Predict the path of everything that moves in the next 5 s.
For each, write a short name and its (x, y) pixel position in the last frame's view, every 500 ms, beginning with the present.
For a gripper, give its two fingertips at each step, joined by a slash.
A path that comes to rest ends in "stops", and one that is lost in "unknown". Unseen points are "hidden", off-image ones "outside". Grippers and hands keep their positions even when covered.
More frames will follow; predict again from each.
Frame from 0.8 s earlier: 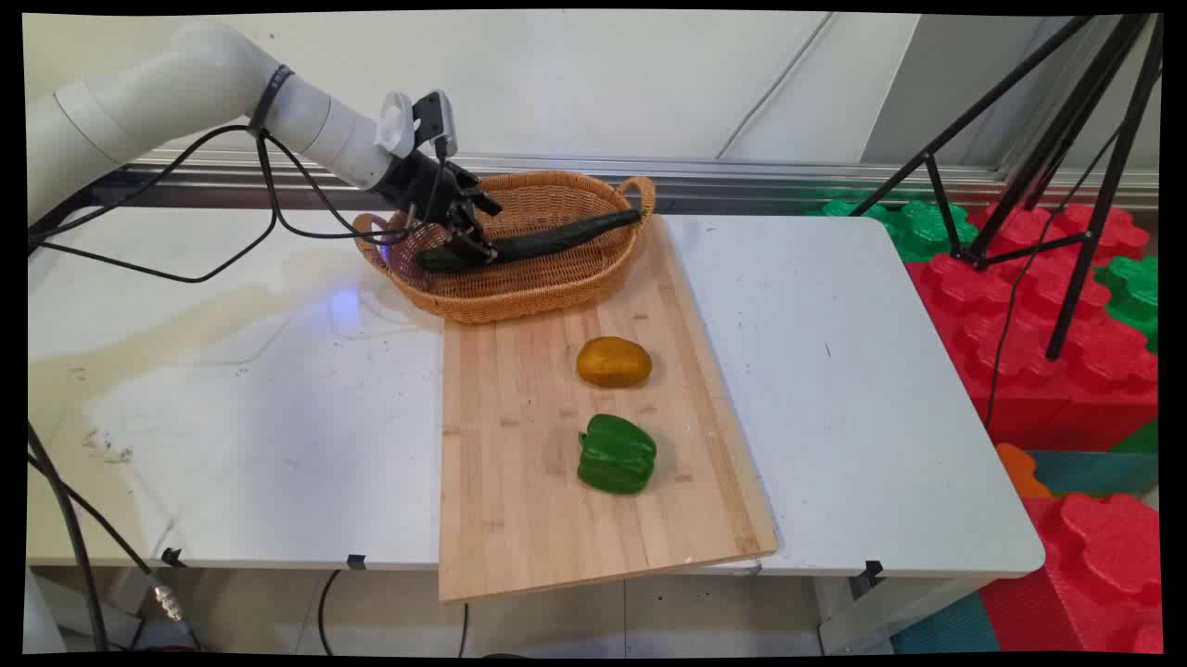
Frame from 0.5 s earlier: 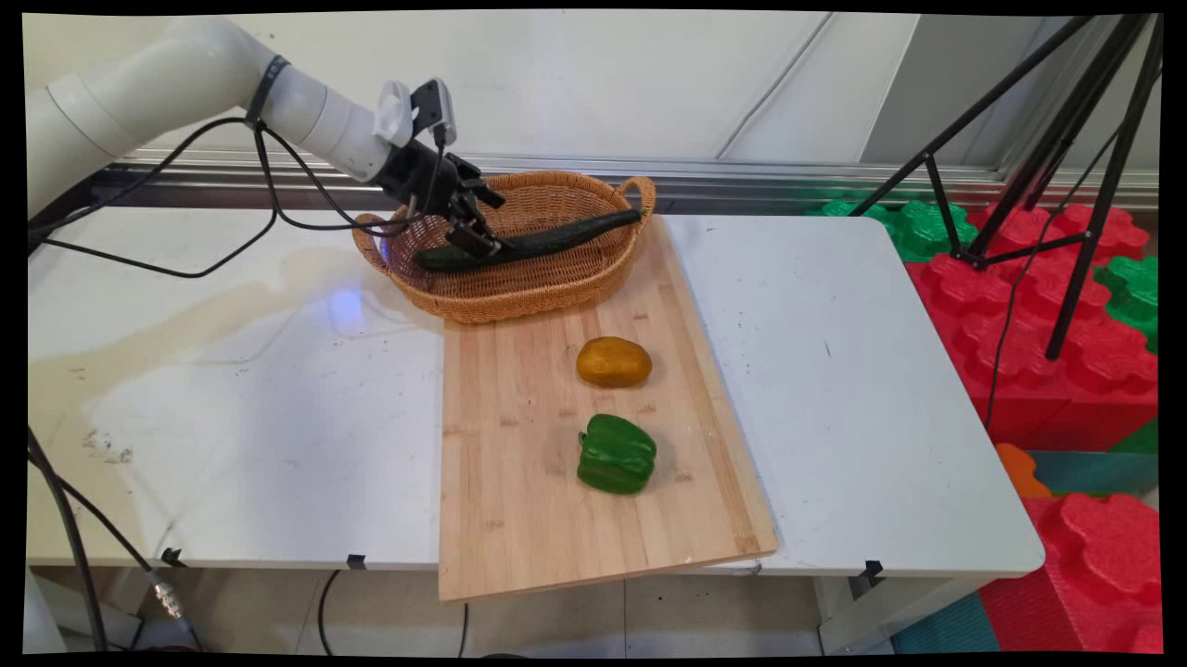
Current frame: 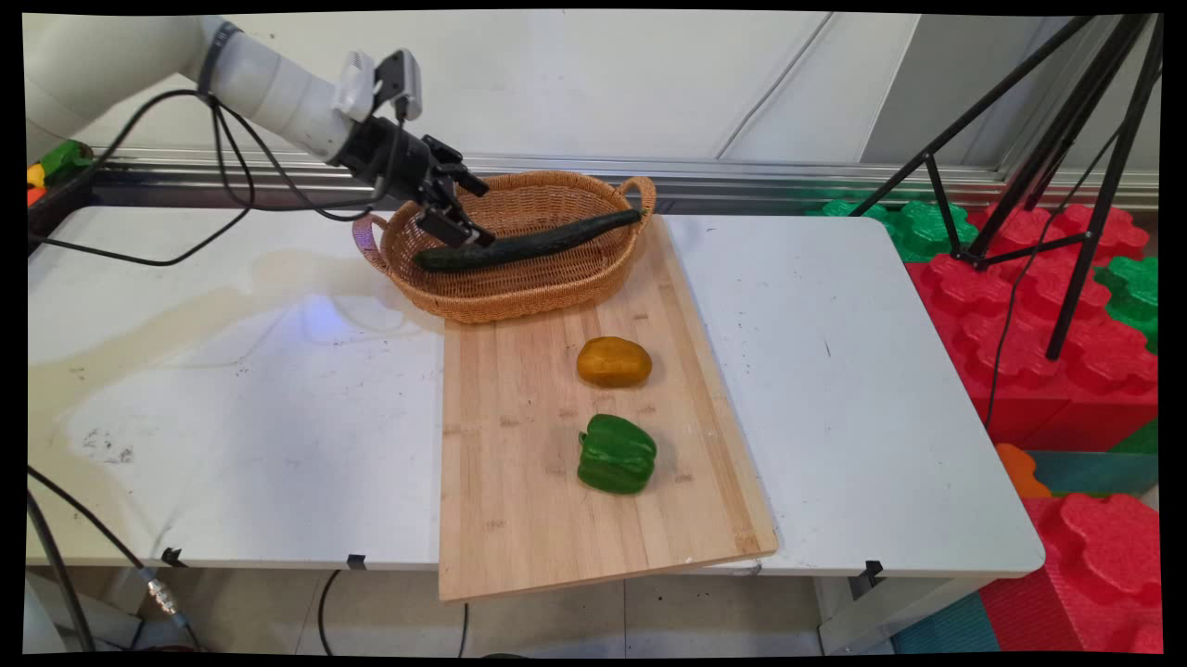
yellow-brown potato: (614, 361) (614, 361) (614, 361) (614, 361) (614, 361) (614, 361) (614, 361) (616, 359) (619, 358) (614, 343) (592, 319)
black two-finger gripper: (488, 241)/(484, 191) (470, 253)/(473, 198) (476, 273)/(485, 215) (519, 312)/(531, 249) (565, 348)/(575, 284) (593, 368)/(602, 308) (610, 384)/(619, 324) (623, 385)/(627, 330) (629, 382)/(629, 333) (624, 373)/(624, 321) (601, 352)/(601, 300)

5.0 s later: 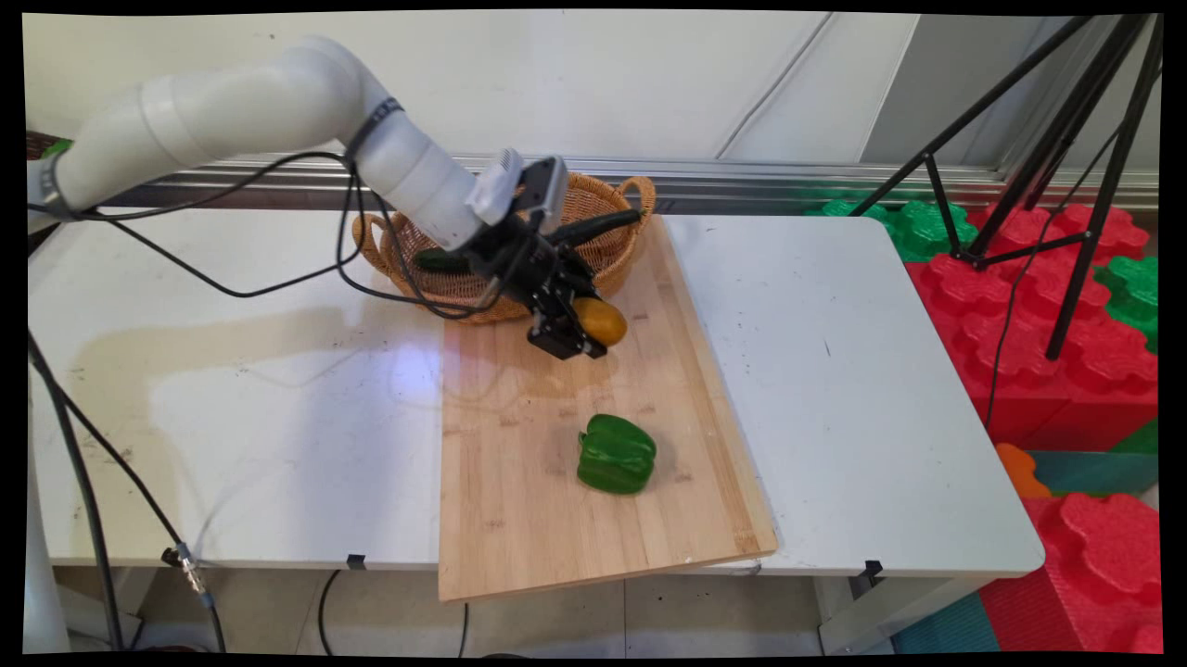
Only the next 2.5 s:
yellow-brown potato: (592, 319) (549, 269) (507, 220) (486, 198) (480, 194) (475, 191)
black two-finger gripper: (601, 352)/(601, 300) (560, 301)/(558, 252) (519, 250)/(514, 203) (499, 226)/(494, 182) (494, 220)/(488, 180) (490, 215)/(484, 178)

